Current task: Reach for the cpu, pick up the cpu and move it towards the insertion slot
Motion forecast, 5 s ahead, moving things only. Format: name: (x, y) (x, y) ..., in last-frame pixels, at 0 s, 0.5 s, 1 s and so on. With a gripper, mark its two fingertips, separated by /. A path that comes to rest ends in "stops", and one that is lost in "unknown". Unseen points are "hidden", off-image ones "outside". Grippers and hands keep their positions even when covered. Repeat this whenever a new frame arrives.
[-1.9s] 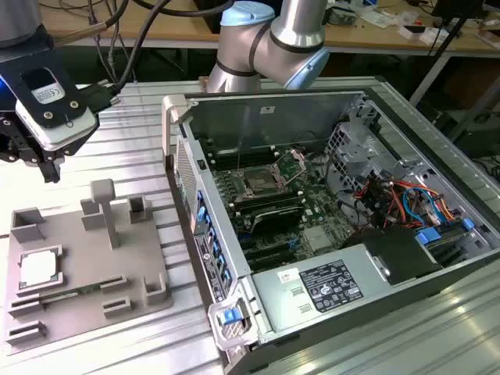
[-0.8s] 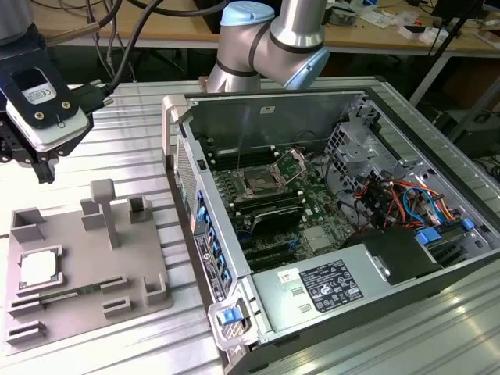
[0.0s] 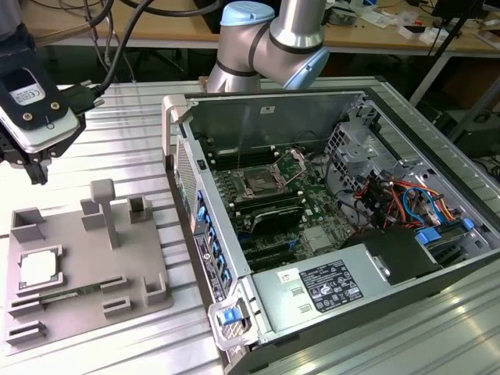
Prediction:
gripper: (45, 189)/(45, 189) (45, 189)/(44, 189) (52, 188)/(37, 190) (63, 185)/(23, 191) (52, 190)/outside (47, 194)/outside (50, 193)/outside (51, 199)/outside (47, 207)/outside stops

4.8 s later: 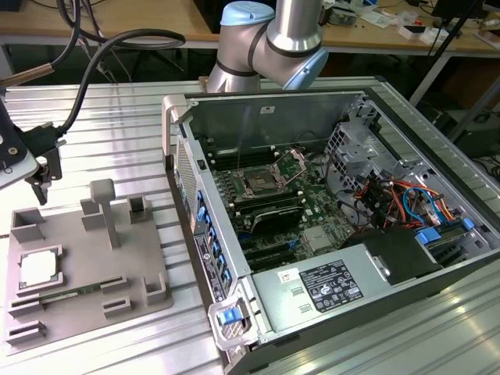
gripper: (47, 208)/outside (47, 208)/outside (47, 208)/outside (47, 209)/outside (47, 209)/outside (48, 211)/outside (49, 213)/outside (52, 218)/outside (54, 221)/outside (55, 224)/(0, 235) (57, 227)/(2, 237)

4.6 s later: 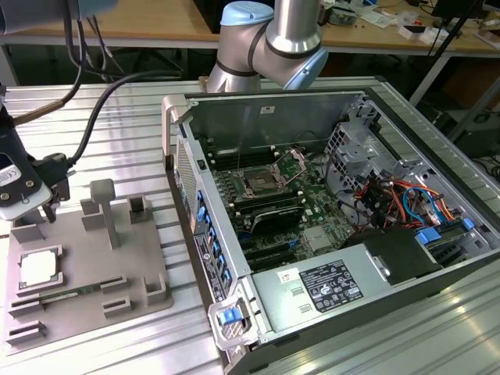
gripper: (55, 224)/(0, 235) (57, 227)/(3, 238) (58, 229)/(5, 240) (59, 231)/(6, 242) (60, 234)/(8, 244) (61, 235)/(9, 246) (62, 237)/(11, 248) (63, 239)/(12, 250) (63, 242)/(12, 252) stops

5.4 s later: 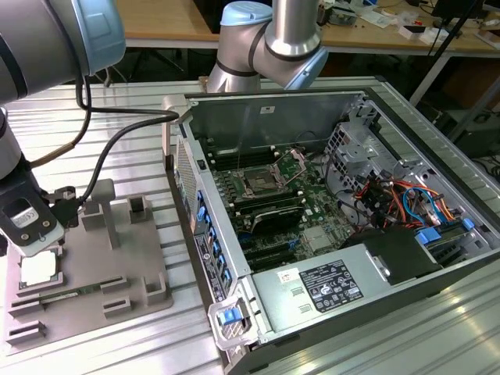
gripper: (65, 246)/(15, 257) (66, 247)/(16, 258) (67, 249)/(17, 260) (67, 252)/(18, 263) (66, 256)/(17, 267) (66, 257)/(17, 268) (66, 257)/(17, 269) (67, 258)/(17, 270) (67, 259)/(18, 271) stops

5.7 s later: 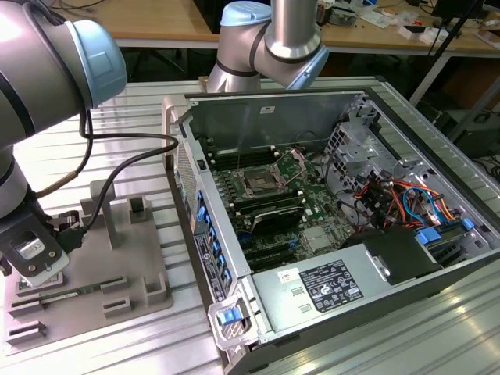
gripper: (68, 263)/(19, 274) (68, 264)/(20, 275) (69, 265)/(21, 276) (70, 267)/(22, 278) (70, 267)/(22, 279) (67, 269)/(26, 278) (67, 269)/(26, 279) (65, 270)/(30, 278) stops

